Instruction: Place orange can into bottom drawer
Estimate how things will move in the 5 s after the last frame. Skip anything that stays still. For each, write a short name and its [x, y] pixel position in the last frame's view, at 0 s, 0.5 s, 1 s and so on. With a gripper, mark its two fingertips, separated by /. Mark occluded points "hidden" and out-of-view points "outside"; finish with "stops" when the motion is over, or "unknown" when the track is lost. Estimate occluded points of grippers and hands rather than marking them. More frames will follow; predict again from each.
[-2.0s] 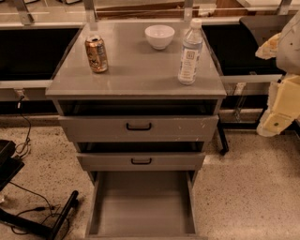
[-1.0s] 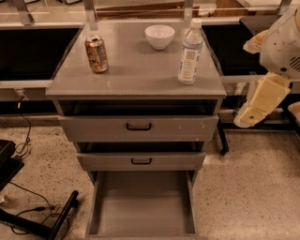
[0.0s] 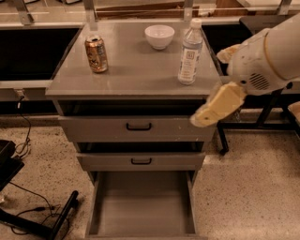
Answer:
robot gripper with yellow fingers: [194, 121]/[219, 56] [149, 120]/[181, 65] [119, 109]/[157, 61] [112, 92]/[154, 47] [114, 86]/[157, 43] [104, 78]/[146, 41] [93, 69]/[135, 40] [90, 65]/[132, 41] [87, 59]/[123, 40] [85, 53]/[111, 39] [82, 46]/[99, 37]

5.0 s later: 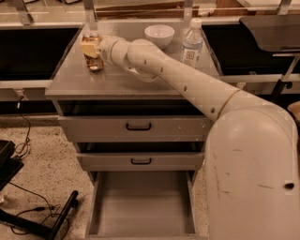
orange soda can: [93, 53] [89, 53] [90, 50] [91, 45] [94, 48] [99, 92] [103, 136] [110, 140] [116, 143] [121, 148] [132, 161]
robot gripper with yellow fingers: [82, 46]/[99, 37] [77, 46]/[95, 37] [77, 43]/[95, 34] [76, 39]/[97, 29] [78, 40]/[101, 29] [83, 86]/[105, 73] [89, 133]/[108, 117] [96, 137]/[115, 121] [104, 142]/[123, 125] [110, 147]/[128, 130] [122, 161]/[137, 143]

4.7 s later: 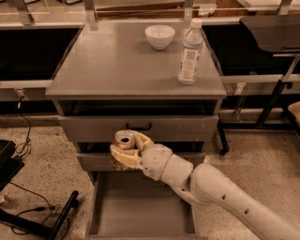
orange soda can: [122, 150] [137, 166] [144, 175] [147, 181] [148, 185] [147, 188] [147, 191] [136, 196] [125, 201] [124, 205] [124, 207]
robot gripper with yellow fingers: [112, 149]/[129, 132] [127, 167]/[140, 149] [135, 177]/[146, 159] [140, 184]/[149, 166] [141, 188]/[149, 171] [141, 192]/[148, 175] [142, 196]/[147, 180] [130, 200]/[135, 184] [119, 205]/[123, 189] [118, 210]/[122, 194] [118, 212]/[123, 196]

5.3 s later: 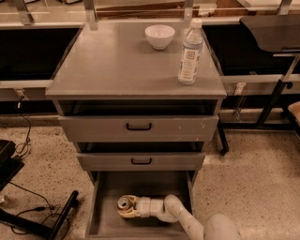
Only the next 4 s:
robot gripper with yellow fingers: [119, 212]/[123, 197] [120, 218]/[124, 195] [122, 225]/[128, 188] [124, 223]/[127, 185] [135, 222]/[132, 182] [145, 225]/[138, 183] [150, 233]/[142, 186] [147, 238]/[139, 192] [147, 238]/[137, 195]

